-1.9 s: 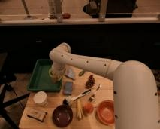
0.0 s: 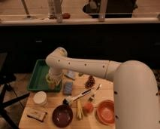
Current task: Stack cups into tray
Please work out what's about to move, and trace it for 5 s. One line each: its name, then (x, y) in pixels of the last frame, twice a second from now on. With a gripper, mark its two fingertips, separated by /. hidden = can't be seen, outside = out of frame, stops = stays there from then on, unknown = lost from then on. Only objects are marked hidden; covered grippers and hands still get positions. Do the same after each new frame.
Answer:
stacked green plastic cups: (52, 81) (54, 76) (56, 73) (54, 71) (52, 69) (50, 68) (49, 69) (47, 70) (45, 72) (45, 73) (46, 74)
robot's right gripper: (55, 85)/(54, 84) (57, 81)/(56, 81) (58, 78)/(57, 77) (58, 75)/(57, 75) (56, 74)/(55, 73) (54, 72)/(53, 72) (52, 72)/(51, 72) (51, 74)/(50, 74) (49, 75)/(49, 75) (49, 77)/(49, 77) (49, 78)/(48, 78)

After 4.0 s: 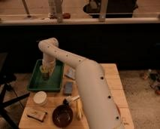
stacked green plastic cups: (45, 72) (45, 73) (46, 74) (46, 75) (46, 76) (47, 77) (47, 77) (48, 78) (49, 79) (50, 79) (50, 79)
robot's right gripper: (49, 75)/(49, 75) (49, 77)/(49, 77) (49, 78)/(48, 78) (50, 79)/(49, 79) (52, 80)/(48, 79) (53, 81)/(47, 79) (54, 81)/(47, 80) (55, 81)/(48, 80) (56, 81)/(49, 80) stops

